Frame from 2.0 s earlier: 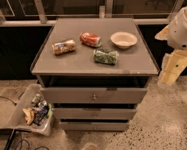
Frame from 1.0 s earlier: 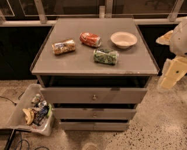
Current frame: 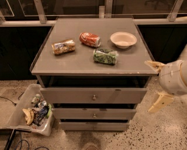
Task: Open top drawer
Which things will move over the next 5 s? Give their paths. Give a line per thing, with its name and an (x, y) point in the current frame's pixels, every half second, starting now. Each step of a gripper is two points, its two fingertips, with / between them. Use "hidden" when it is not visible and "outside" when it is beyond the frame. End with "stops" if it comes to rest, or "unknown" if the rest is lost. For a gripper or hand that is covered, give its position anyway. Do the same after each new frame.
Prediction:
robot gripper with yellow fingers: (145, 62)/(149, 112) (140, 65)/(147, 113) (138, 67)/(146, 115) (131, 72)/(141, 117) (122, 80)/(133, 121) (121, 80)/(131, 120) (119, 79)/(128, 118) (120, 82)/(126, 118) (120, 83)/(123, 117) (119, 83)/(120, 115) (119, 83)/(118, 111)

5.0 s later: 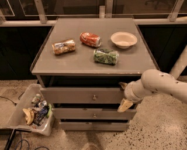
gray top drawer: (94, 87) (94, 88) (94, 89) (94, 90) (94, 91) (94, 91) (94, 92) (94, 93) (93, 94) stops
robot gripper with yellow fingers: (119, 83)/(118, 111) (119, 85)/(117, 104) (119, 88)/(117, 100) (118, 89)/(118, 101) (119, 90)/(118, 101) (119, 91)/(118, 103) (119, 93)/(119, 104) (119, 94)/(119, 105) (120, 95)/(119, 107) (120, 96)/(119, 108) (120, 96)/(119, 109)

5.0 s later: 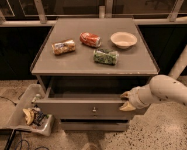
gray top drawer: (93, 95) (93, 95) (93, 95) (93, 97) (93, 98) (93, 98) (93, 99) (93, 99) (93, 100) (93, 100) (93, 102)
robot gripper with yellow fingers: (120, 96)/(119, 109) (120, 96)/(119, 109) (120, 95)/(119, 112) (121, 98)/(120, 112) (122, 100)/(120, 113) (122, 101)/(121, 114) (122, 102)/(121, 115) (122, 102)/(121, 115) (121, 102)/(120, 120) (121, 104)/(121, 118) (122, 106)/(121, 119)

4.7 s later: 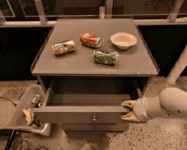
gray top drawer: (93, 101) (93, 102) (93, 104) (93, 105) (93, 105) (93, 105) (93, 105) (93, 106) (93, 107) (93, 108) (93, 109)
robot gripper with yellow fingers: (121, 104)/(121, 117) (122, 107)/(121, 119) (122, 109)/(121, 122) (122, 111)/(122, 124) (122, 112)/(122, 125) (122, 111)/(122, 125) (122, 111)/(122, 124) (123, 113)/(122, 126) (123, 114)/(123, 128) (124, 116)/(123, 129) (124, 117)/(123, 131)

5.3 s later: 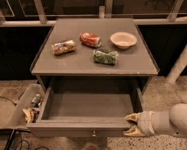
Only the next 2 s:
robot gripper with yellow fingers: (124, 118)/(123, 133) (125, 118)/(123, 133) (124, 118)/(123, 133) (125, 115)/(125, 136) (128, 105)/(129, 144)

